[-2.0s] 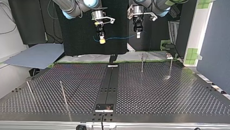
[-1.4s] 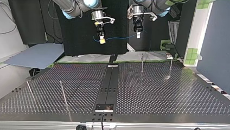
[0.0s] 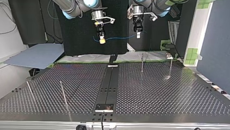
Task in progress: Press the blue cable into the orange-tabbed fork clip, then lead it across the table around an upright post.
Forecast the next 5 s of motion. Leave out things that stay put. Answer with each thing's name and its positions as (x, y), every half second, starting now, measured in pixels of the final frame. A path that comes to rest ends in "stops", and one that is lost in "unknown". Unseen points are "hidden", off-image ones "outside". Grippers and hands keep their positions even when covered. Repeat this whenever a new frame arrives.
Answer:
blue cable: (123, 38) (123, 38) (123, 38) (123, 38) (123, 38) (123, 38) (123, 38) (123, 38) (124, 38) (124, 38) (128, 40)
robot's left gripper: (138, 38) (138, 38) (138, 38) (138, 38) (138, 38) (138, 38) (138, 38) (141, 35) (139, 35) (139, 38) (144, 41)
robot's right gripper: (103, 41) (103, 41) (103, 41) (103, 41) (103, 41) (103, 41) (103, 41) (105, 35) (104, 31) (104, 36) (108, 42)

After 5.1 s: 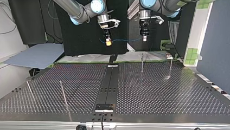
blue cable: (129, 41) (129, 42) (129, 46) (131, 49) (131, 50) (131, 52) (131, 53) (131, 54) (131, 55) (130, 56) (130, 58)
robot's left gripper: (145, 41) (147, 42) (147, 46) (148, 48) (151, 53) (151, 54) (150, 56) (150, 58) (152, 59) (152, 63) (152, 63)
robot's right gripper: (109, 43) (108, 44) (108, 47) (109, 52) (108, 54) (109, 53) (108, 54) (107, 55) (106, 57) (103, 59) (102, 60)

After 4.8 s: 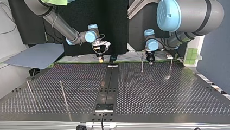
robot's left gripper: (151, 64) (151, 62) (150, 57) (148, 51) (147, 52) (145, 52) (144, 52) (142, 51) (139, 50) (140, 53) (140, 54)

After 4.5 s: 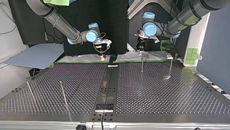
blue cable: (129, 58) (129, 58) (128, 58) (128, 58) (128, 59) (128, 59) (128, 59) (128, 59) (128, 59) (126, 62) (125, 64)
robot's left gripper: (140, 53) (140, 54) (137, 56) (135, 58) (135, 62) (135, 60) (133, 62) (133, 62) (135, 62) (135, 61) (133, 64)

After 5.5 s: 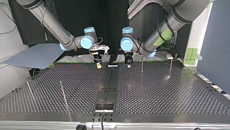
blue cable: (123, 67) (120, 73) (117, 78) (115, 83) (113, 87) (110, 93) (107, 98) (100, 103) (94, 106) (87, 107) (81, 106)
robot's left gripper: (129, 67) (126, 70) (124, 75) (121, 77) (120, 79) (119, 85) (116, 89) (112, 92) (108, 96) (103, 101) (96, 103)
robot's right gripper: (100, 65) (96, 73) (93, 76) (91, 78) (87, 83) (84, 86) (78, 89) (71, 92) (62, 95) (57, 95) (50, 96)

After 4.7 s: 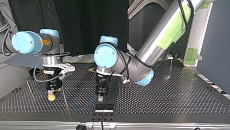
blue cable: (85, 107) (79, 106) (72, 104) (70, 100) (69, 96) (68, 91) (69, 90) (69, 90) (69, 89) stops
robot's left gripper: (101, 101) (92, 102) (86, 100) (84, 96) (84, 93) (85, 90) (87, 88) stops
robot's right gripper: (54, 95) (47, 96) (38, 96) (31, 96) (30, 94) (36, 88) (42, 82) (49, 76) (52, 70) (54, 62) (55, 55)

